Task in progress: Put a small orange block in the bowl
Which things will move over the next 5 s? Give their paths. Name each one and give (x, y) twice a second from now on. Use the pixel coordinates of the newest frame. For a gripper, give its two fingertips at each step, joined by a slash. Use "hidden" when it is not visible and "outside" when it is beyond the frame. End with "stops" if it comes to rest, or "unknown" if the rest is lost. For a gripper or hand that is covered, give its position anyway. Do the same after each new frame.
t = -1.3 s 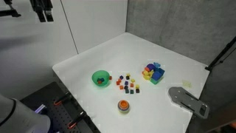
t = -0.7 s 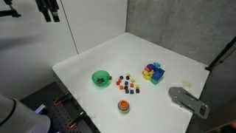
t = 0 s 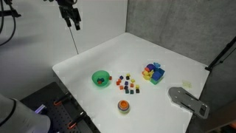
gripper: (78, 30)/(70, 27) (93, 42)/(87, 38) (103, 54)/(98, 49) (105, 57)/(100, 52) (108, 63)/(104, 57) (112, 68)/(108, 62) (115, 74)/(111, 68) (114, 79)/(110, 73) (112, 81)/(109, 74) (112, 80)/(109, 73) (111, 79)/(110, 75)

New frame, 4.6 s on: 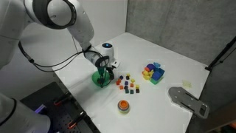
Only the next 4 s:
small orange block: hidden (110, 78) (112, 72) (110, 66) (104, 70) (102, 82) stops
gripper: (112, 79)/(109, 72) (111, 78)/(110, 75) (113, 73)/(113, 70) (112, 67)/(111, 65) (106, 69)/(105, 66) (104, 68)/(100, 61) (104, 62)/(99, 55) (108, 58)/(101, 51) (108, 52)/(100, 46)

